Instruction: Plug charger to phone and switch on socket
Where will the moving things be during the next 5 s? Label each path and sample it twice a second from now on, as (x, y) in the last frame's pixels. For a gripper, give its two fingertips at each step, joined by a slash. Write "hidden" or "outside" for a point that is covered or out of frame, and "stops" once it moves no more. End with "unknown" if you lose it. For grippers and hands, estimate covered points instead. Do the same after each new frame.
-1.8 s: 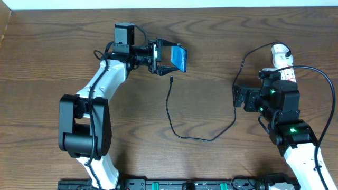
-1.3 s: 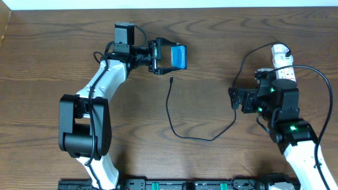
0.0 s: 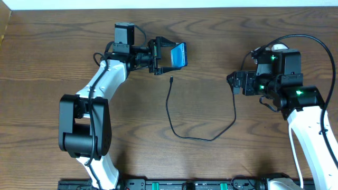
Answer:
blue smartphone: (178, 55) (178, 55) (181, 57) (184, 59) (184, 59) (182, 60) (182, 63) (185, 65) stops
robot's left gripper: (180, 66)/(179, 46) (180, 66)/(179, 46) (181, 66)/(181, 46) (187, 69)/(187, 49) (185, 67)/(186, 48) (180, 66)/(183, 47) (178, 70)/(181, 52) (186, 74)/(190, 55) stops
robot's right gripper: (228, 77)/(252, 77) (228, 78)/(252, 77) (228, 78)/(252, 77) (228, 78)/(252, 77) (223, 74)/(247, 73) (199, 68)/(221, 65) (186, 66)/(202, 64) (183, 70)/(196, 69) (187, 68)/(193, 67) (186, 68)/(191, 67) (185, 68)/(188, 68)

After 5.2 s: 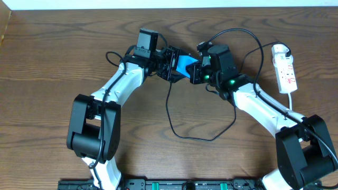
blue smartphone: (187, 66) (188, 65) (195, 60) (200, 55) (200, 52) (197, 50) (194, 49) (188, 44) (184, 40) (183, 39) (182, 38)
robot's left gripper: (186, 74)/(190, 55) (186, 73)/(190, 55) (187, 73)/(191, 55) (185, 73)/(191, 51) (188, 55)/(197, 38) (188, 46)/(196, 32) (187, 44)/(192, 32) (181, 36)/(182, 26) (181, 34)/(181, 25) (181, 34)/(181, 26) (182, 33)/(182, 28)
robot's right gripper: (187, 68)/(188, 68) (188, 67)/(188, 67) (194, 64)/(194, 64) (202, 58)/(202, 58) (210, 42)/(210, 42) (201, 44)/(201, 44) (189, 47)/(189, 47) (188, 44)/(188, 44) (185, 43)/(185, 43) stops

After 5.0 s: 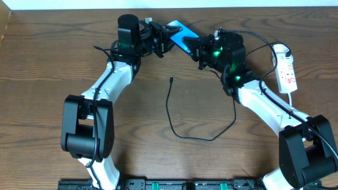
blue smartphone: (182, 37) (181, 37) (181, 37) (180, 36) (180, 36) (179, 37) (179, 39) (176, 45) (177, 53) (160, 49) (143, 45)
robot's left gripper: (182, 33)/(182, 28) (182, 31)/(182, 30) (181, 32)/(181, 29) (181, 32)/(181, 29) (181, 31)/(181, 29) (181, 31)/(181, 31) (181, 35)/(182, 35) (177, 39)/(177, 39) (179, 48)/(179, 48) (161, 43)/(161, 42) (143, 39)/(143, 39)
robot's right gripper: (183, 41)/(183, 41) (184, 40)/(184, 40) (182, 40)/(182, 40) (181, 39)/(181, 39) (182, 39)/(182, 39) (175, 43)/(177, 50) (178, 48)/(184, 53) (201, 44)/(209, 49) (204, 65)/(211, 68) (210, 76)/(218, 79) (215, 63)/(218, 64)

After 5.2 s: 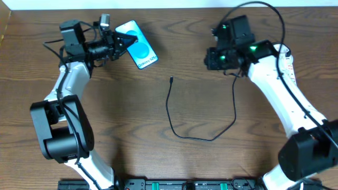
blue smartphone: (136, 44) (129, 44) (124, 43) (118, 42) (118, 43) (118, 44) (123, 40) (127, 36) (133, 32) (142, 31) (148, 30)
black charging cable: (221, 100) (221, 100) (221, 100) (221, 100) (222, 100) (223, 100) (224, 97) (225, 93) (224, 90) (219, 89) (216, 88)
robot's left gripper: (136, 38)/(136, 38) (129, 38)/(129, 37) (120, 37)/(120, 36) (117, 37)/(117, 36) (117, 37)/(117, 36) (118, 38)/(118, 38) (131, 39)/(131, 39) (133, 38)/(133, 37) (133, 25)/(133, 24) (139, 24)/(139, 23) (148, 23)/(148, 23)
robot's right gripper: (205, 61)/(207, 61) (177, 61)/(181, 61) (168, 77)/(175, 77) (166, 83)/(172, 83) (170, 85)/(170, 85) (176, 80)/(176, 80) (183, 66)/(183, 66) (182, 68)/(182, 68) (182, 64)/(182, 64) (169, 62)/(169, 62) (168, 64)/(168, 64)

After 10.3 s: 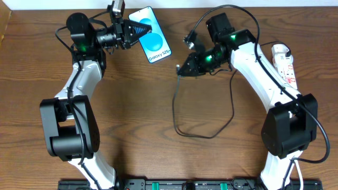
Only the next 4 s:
black charging cable: (220, 93) (225, 98) (229, 101) (228, 101) (228, 101) (227, 101) (227, 100) (229, 96) (228, 95)
robot's right gripper: (181, 74)/(181, 74) (200, 85)/(200, 85) (201, 89)/(202, 89) (192, 87)/(202, 89) (188, 90)/(199, 93) (191, 91)/(197, 93) (190, 87)/(190, 87) (190, 70)/(190, 70) (182, 76)/(182, 76)

